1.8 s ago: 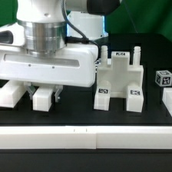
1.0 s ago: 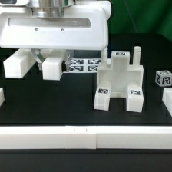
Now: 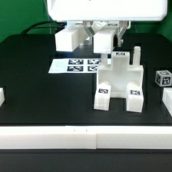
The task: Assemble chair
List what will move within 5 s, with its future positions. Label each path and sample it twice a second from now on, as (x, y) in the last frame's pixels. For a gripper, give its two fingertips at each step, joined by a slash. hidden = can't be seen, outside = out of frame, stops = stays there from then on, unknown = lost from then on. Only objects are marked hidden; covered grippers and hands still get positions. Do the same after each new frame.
white chair backrest: (91, 33) (109, 33) (118, 36) (120, 38) (121, 39) (122, 40) (122, 40) (121, 40) (122, 40) stops
gripper: (98, 45)/(113, 46) (114, 43)/(130, 43) (124, 46)/(140, 46) (130, 49)/(146, 49) (132, 51)/(148, 51) (133, 51)/(149, 51) (132, 51)/(148, 51) (131, 50)/(146, 50) (131, 51)/(147, 51) stops

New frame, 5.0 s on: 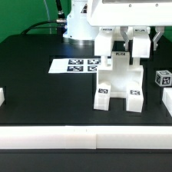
white chair backrest: (123, 39) (123, 39) (122, 39) (122, 39) (122, 39) (122, 38) (124, 38) (122, 39) (122, 41) (120, 43) (118, 52)
white chair seat with legs: (119, 81) (119, 81) (119, 81) (119, 81) (119, 81) (119, 81) (119, 81) (119, 81) (120, 80) (119, 80) (116, 79)
gripper: (133, 50)/(148, 50) (132, 50)/(148, 50) (133, 50)/(149, 50) (133, 50)/(149, 50) (133, 49)/(148, 49) (133, 48)/(148, 48) (134, 49)/(149, 48) (132, 49)/(147, 49) (132, 51)/(147, 51) (130, 54)/(145, 54) (127, 63)/(142, 63)

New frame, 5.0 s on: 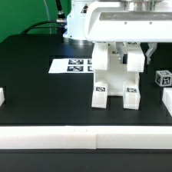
white chair backrest: (118, 52) (117, 58) (117, 56) (116, 55) (116, 55) (115, 56) stops
white chair seat with legs: (116, 79) (116, 78) (115, 76) (115, 74) (114, 75) (114, 75) (114, 76) (114, 77) stops
gripper: (127, 63)/(142, 63) (126, 69)/(140, 69) (126, 69)/(140, 69) (118, 69)/(149, 70) (117, 69)/(149, 70) (117, 73)/(148, 74) (118, 81)/(150, 82) (120, 68)/(154, 68) (128, 49)/(161, 48) (139, 42)/outside (164, 41)/outside

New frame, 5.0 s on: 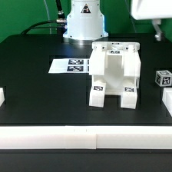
white chair seat with legs: (114, 78) (114, 78) (114, 78) (114, 78) (113, 78) (110, 78) stops
gripper: (164, 41)/outside (166, 47)/outside (166, 59)/outside (161, 67)/outside (161, 68)/outside (158, 66)/outside (153, 61)/outside (152, 46)/outside (155, 44)/outside (157, 44)/outside (163, 44)/outside

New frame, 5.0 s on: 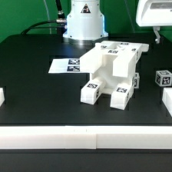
white chair backrest: (113, 56) (113, 56) (110, 58) (105, 62) (98, 67) (90, 72) (87, 74) stops
white chair seat with legs: (109, 78) (109, 78) (106, 81) (100, 86) (94, 92) (87, 99) (85, 101) stops
gripper: (163, 44)/outside (153, 48)/outside (135, 50)/(158, 50) (132, 53)/(156, 52) (127, 55)/(151, 54) (114, 58)/(140, 57) (113, 58)/(139, 57) (137, 63)/(163, 62) (142, 66)/(167, 65) (152, 71)/outside (153, 78)/outside

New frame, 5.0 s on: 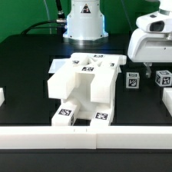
white cube nut with markers: (164, 78) (161, 72) (158, 66) (153, 57) (138, 43) (136, 43) (128, 42) (123, 43) (115, 46) (109, 49) (110, 50)
gripper: (153, 78)/outside (155, 78)/(170, 78) (154, 77)/(165, 77) (147, 55)/(158, 55) (132, 46)/(145, 45) (128, 45)/(141, 44) (120, 43)/(134, 42) (111, 45)/(125, 44) (107, 47)/(121, 46) (98, 51)/(113, 50) (99, 52)/(114, 51)

